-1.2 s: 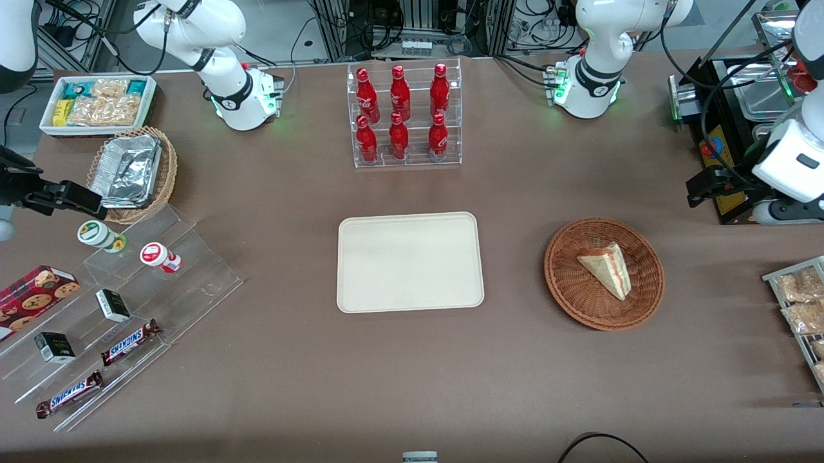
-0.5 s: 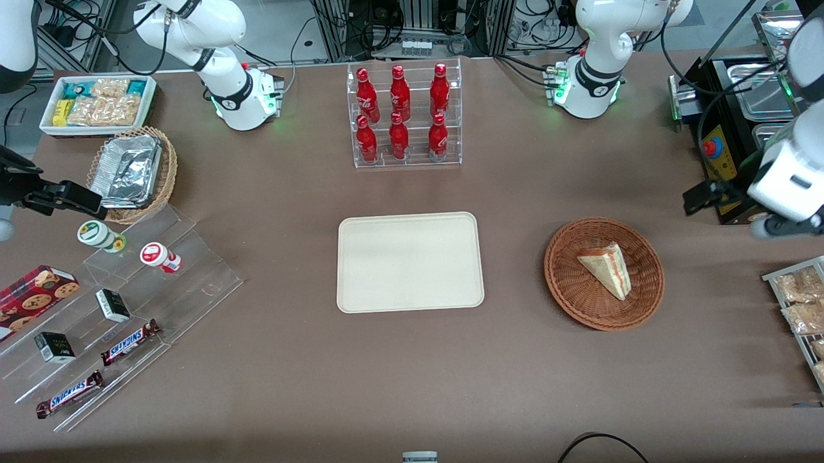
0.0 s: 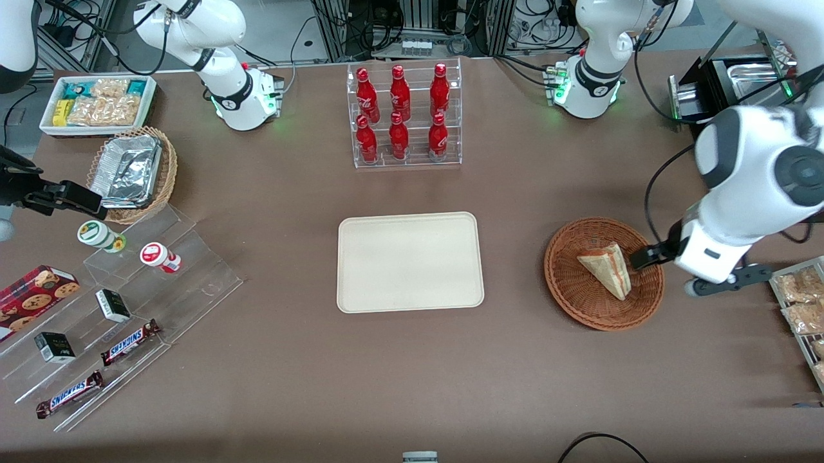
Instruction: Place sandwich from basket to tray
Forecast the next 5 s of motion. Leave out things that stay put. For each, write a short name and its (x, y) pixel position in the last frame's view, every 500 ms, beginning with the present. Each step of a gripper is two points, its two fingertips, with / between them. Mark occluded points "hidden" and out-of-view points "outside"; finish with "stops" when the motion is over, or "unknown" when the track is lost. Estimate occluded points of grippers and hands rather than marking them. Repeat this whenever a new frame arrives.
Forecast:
triangular sandwich: (608, 269) (608, 269) (608, 269) (608, 269) (608, 269) (610, 267) (597, 263) (524, 259) (446, 257) (414, 259) (409, 260)
gripper: (637, 266)/(679, 255) (609, 275)/(641, 259) (603, 271)/(633, 254) (599, 269)/(627, 253) (596, 268)/(618, 256) (607, 265)/(616, 260) (600, 249)/(607, 247) (511, 239)/(517, 238) (439, 237)/(445, 237) (410, 242)/(416, 243) (408, 247)/(413, 248)

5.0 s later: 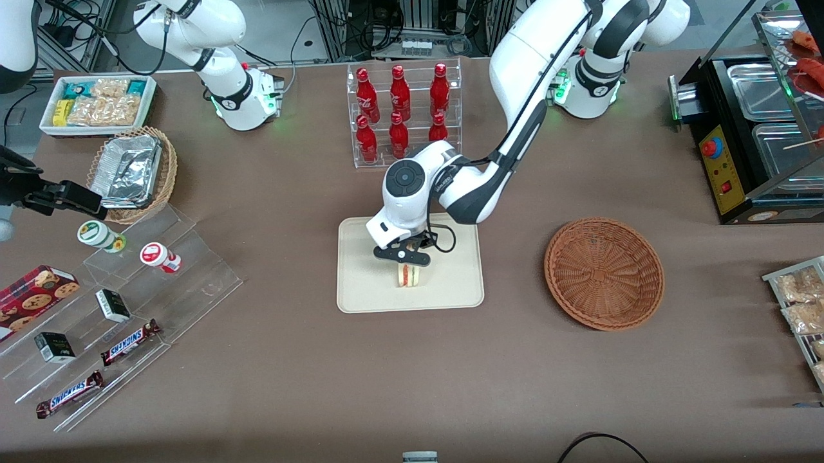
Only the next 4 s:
gripper: (408, 247)/(414, 248) (405, 248)/(411, 249) (392, 249)/(417, 253) (386, 245)/(426, 250) (458, 247)/(504, 243) (555, 217)/(606, 216) (646, 192)/(701, 193) (690, 182)/(746, 183) (706, 184)/(762, 182)

